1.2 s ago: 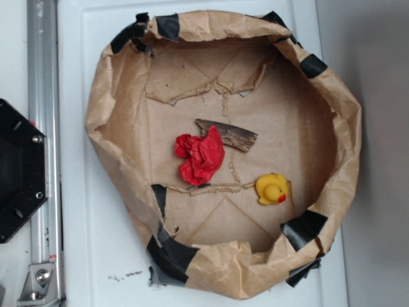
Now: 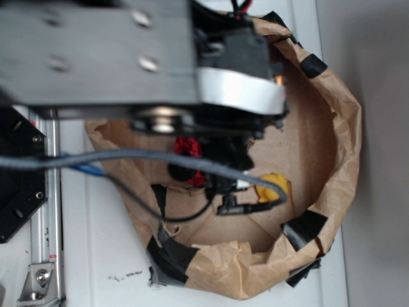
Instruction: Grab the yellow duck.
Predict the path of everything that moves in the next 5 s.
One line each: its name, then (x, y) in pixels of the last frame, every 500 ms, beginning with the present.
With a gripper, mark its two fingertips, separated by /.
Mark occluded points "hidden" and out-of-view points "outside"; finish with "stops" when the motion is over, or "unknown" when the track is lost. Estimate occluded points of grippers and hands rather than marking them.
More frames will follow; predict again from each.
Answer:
yellow rubber duck: (272, 189) (272, 189) (272, 189) hidden hidden hidden (272, 189) (272, 189) (277, 187) (284, 180) (288, 171)
red crumpled paper: (199, 156) (199, 156) (199, 156) (199, 156) (199, 156) (199, 156) (199, 156) (199, 156) (197, 157) (190, 157) (181, 156)
black robot gripper: (220, 96)/(225, 168) (224, 102)/(231, 173) (230, 108)/(238, 177) (238, 115)/(248, 181) (246, 122)/(259, 185) (244, 122)/(262, 186) (242, 122)/(265, 187) (243, 122)/(266, 187) (254, 129)/(277, 191) (258, 146)/(276, 204) (250, 164)/(259, 218)

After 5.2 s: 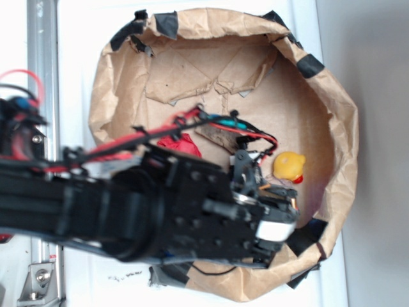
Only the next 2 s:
black robot gripper: (246, 171)/(252, 224) (250, 132)/(262, 196) (281, 134)/(292, 193) (290, 138)/(292, 191) (274, 122)/(280, 156)

